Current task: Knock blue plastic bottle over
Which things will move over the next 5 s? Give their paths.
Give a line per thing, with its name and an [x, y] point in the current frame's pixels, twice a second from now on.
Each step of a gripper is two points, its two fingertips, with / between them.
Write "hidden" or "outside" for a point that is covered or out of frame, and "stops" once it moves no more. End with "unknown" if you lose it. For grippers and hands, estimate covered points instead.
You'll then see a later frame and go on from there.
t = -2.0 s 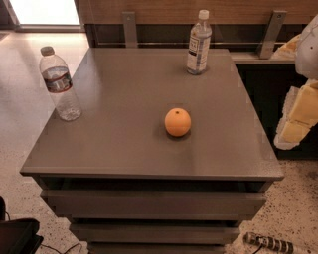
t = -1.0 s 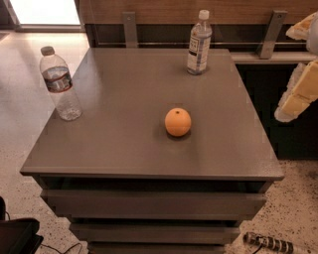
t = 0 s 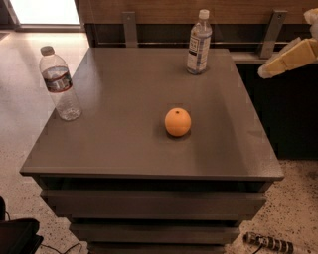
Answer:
robot gripper with yellow fingers: [261, 73]/[306, 16] [251, 64]/[296, 20] [242, 61]/[285, 20] [227, 58]/[268, 23] [212, 56]/[249, 28] [205, 58]/[239, 32] [199, 61]/[229, 36] [197, 60]/[226, 35] [194, 59]/[223, 33] [192, 58]/[220, 33] [190, 55]/[215, 35]

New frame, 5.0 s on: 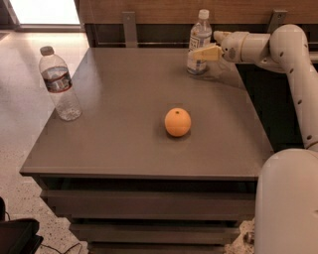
blue plastic bottle with white cap: [199, 45] [200, 43] [198, 42] [197, 42] [199, 41] [202, 38] [208, 35] [210, 36] [209, 41] [209, 46] [208, 53]
robot gripper with yellow fingers: [190, 55]/[215, 35] [192, 51]/[202, 40] [191, 50]/[199, 41] [189, 50]/[197, 42] [191, 49]/[199, 41] [195, 48]/[201, 39] [200, 45]/[205, 36] [203, 47]/[207, 38] [203, 52]/[207, 42] [203, 56]/[206, 46] [204, 63]/[207, 53]

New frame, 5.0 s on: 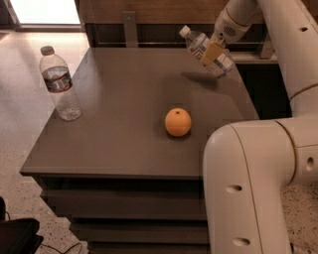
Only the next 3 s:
blue plastic bottle with white cap: [208, 53] [210, 62] [207, 71] [199, 76] [198, 75] stops
robot gripper with yellow fingers: [204, 63]/[207, 53] [206, 72]/[209, 61] [204, 81]/[207, 69] [197, 85]/[201, 73] [196, 86]/[200, 72] [194, 88]/[200, 68] [192, 91]/[202, 61]

